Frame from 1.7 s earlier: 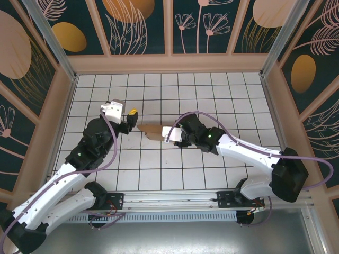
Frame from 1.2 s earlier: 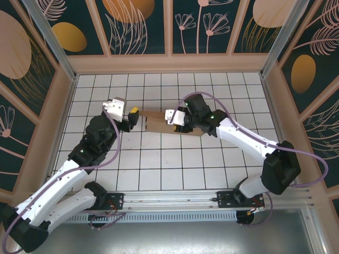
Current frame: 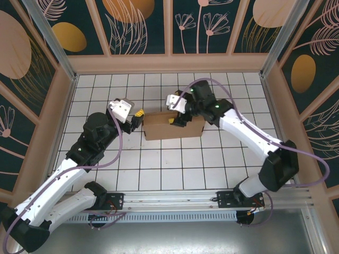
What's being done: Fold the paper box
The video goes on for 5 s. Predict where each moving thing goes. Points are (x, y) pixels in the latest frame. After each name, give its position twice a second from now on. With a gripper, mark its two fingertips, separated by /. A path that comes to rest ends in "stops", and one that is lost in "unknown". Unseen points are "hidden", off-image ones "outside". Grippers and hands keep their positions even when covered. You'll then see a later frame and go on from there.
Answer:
brown cardboard box: (173, 125) (173, 125) (173, 125) (173, 125) (173, 125) (172, 114) (171, 111) (171, 111) (171, 111) (168, 111) (166, 109)
robot's left gripper: (127, 101)/(141, 109) (126, 104)/(137, 117) (133, 109)/(140, 120) (138, 110)/(141, 115) (139, 112)/(141, 117) (140, 113)/(140, 114) (141, 112)/(141, 113) (141, 113)/(141, 113) (141, 112)/(141, 112) (138, 108)/(138, 108) (137, 104)/(137, 104)
robot's right gripper: (170, 119)/(173, 100) (180, 115)/(189, 99) (187, 116)/(199, 102) (192, 111)/(202, 100) (196, 105)/(206, 95) (199, 104)/(208, 95) (190, 103)/(196, 87) (174, 106)/(174, 90) (171, 102)/(172, 93) (169, 98)/(169, 96) (167, 96)/(167, 94)

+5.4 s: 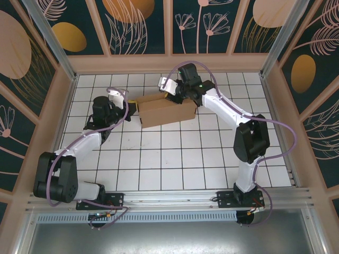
brown cardboard box: (166, 108) (169, 105) (172, 102) (173, 101) (173, 101) (173, 101) (173, 101) (171, 104) (168, 108) stops
robot's left gripper: (136, 102)/(137, 103) (144, 104)/(144, 104) (144, 103)/(144, 103) (146, 103)/(146, 103) (146, 103)/(146, 103) (146, 103)/(146, 104) (145, 101)/(145, 101) (140, 97)/(140, 97) (137, 97)/(137, 97) (137, 99)/(137, 99) (140, 99)/(140, 99)
robot's right gripper: (165, 96)/(166, 92) (161, 94)/(164, 87) (208, 83)/(214, 76) (203, 85)/(208, 78) (199, 81)/(203, 78) (196, 79)/(199, 78) (198, 85)/(200, 85) (198, 95)/(199, 95) (195, 104)/(196, 104) (193, 105)/(197, 106) (206, 84)/(211, 83)

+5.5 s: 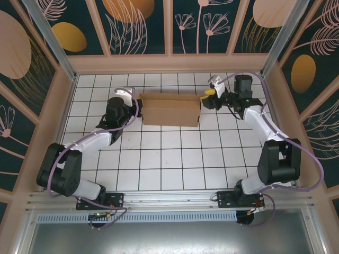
robot's left gripper: (140, 99)/(141, 99) (140, 99)/(141, 99) (140, 99)/(140, 99) (138, 98)/(139, 98) (138, 98)/(138, 98) (138, 98)/(138, 98) (138, 98)/(138, 98) (138, 101)/(140, 101) (138, 102)/(140, 102) (138, 104)/(138, 104) (138, 106)/(138, 106)
robot's right gripper: (201, 99)/(205, 93) (202, 100)/(203, 97) (200, 98)/(200, 98) (198, 94)/(198, 94) (196, 94)/(197, 94) (197, 96)/(197, 96) (197, 99)/(197, 99) (197, 99)/(197, 99) (197, 99)/(198, 99) (198, 102)/(198, 102) (198, 103)/(198, 103)

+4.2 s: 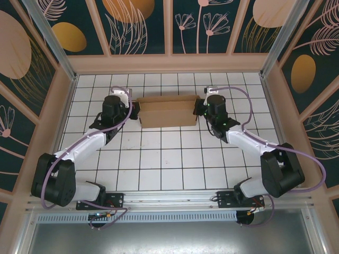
robot's left gripper: (138, 103)/(139, 103) (138, 104)/(138, 104) (138, 106)/(139, 106) (138, 104)/(139, 104) (140, 105)/(140, 105) (140, 105)/(140, 105) (138, 107)/(142, 108) (137, 112)/(142, 112) (133, 105)/(138, 104) (138, 104)/(140, 103) (137, 107)/(140, 106)
robot's right gripper: (198, 100)/(198, 100) (198, 102)/(198, 102) (198, 104)/(198, 104) (195, 106)/(199, 106) (198, 98)/(206, 99) (193, 96)/(199, 97) (195, 98)/(198, 99) (194, 98)/(198, 99) (193, 99)/(198, 100) (194, 100)/(198, 101) (193, 102)/(200, 103)

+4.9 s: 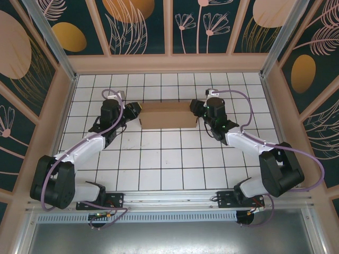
brown cardboard box: (168, 115) (168, 116) (168, 116) (167, 116) (167, 115) (167, 115) (167, 116) (168, 116) (168, 121) (167, 125) (167, 125)
robot's left gripper: (137, 106)/(139, 105) (137, 108)/(139, 107) (134, 110)/(139, 107) (131, 112)/(138, 108) (134, 109)/(138, 107) (134, 108)/(138, 106) (134, 109)/(138, 107) (136, 110)/(138, 109) (136, 112)/(137, 111) (130, 153)/(135, 149) (130, 125)/(140, 122)
robot's right gripper: (193, 101)/(199, 102) (193, 103)/(201, 104) (193, 104)/(201, 106) (191, 105)/(200, 106) (190, 97)/(199, 99) (191, 103)/(198, 104) (195, 107)/(201, 109) (196, 111)/(201, 113) (195, 113)/(199, 114) (192, 136)/(200, 135) (197, 123)/(205, 125)

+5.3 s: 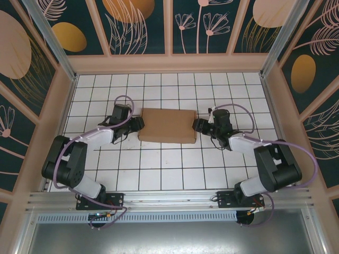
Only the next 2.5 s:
brown cardboard box: (167, 125) (168, 129) (168, 132) (168, 135) stops
robot's left gripper: (134, 125)/(142, 122) (138, 131)/(142, 129) (136, 137)/(143, 134) (100, 103)/(119, 96) (92, 119)/(111, 116) (90, 116)/(109, 113)
robot's right gripper: (194, 123)/(202, 125) (193, 128)/(197, 129) (194, 135)/(202, 137) (200, 102)/(216, 103) (232, 119)/(251, 123) (229, 111)/(247, 113)

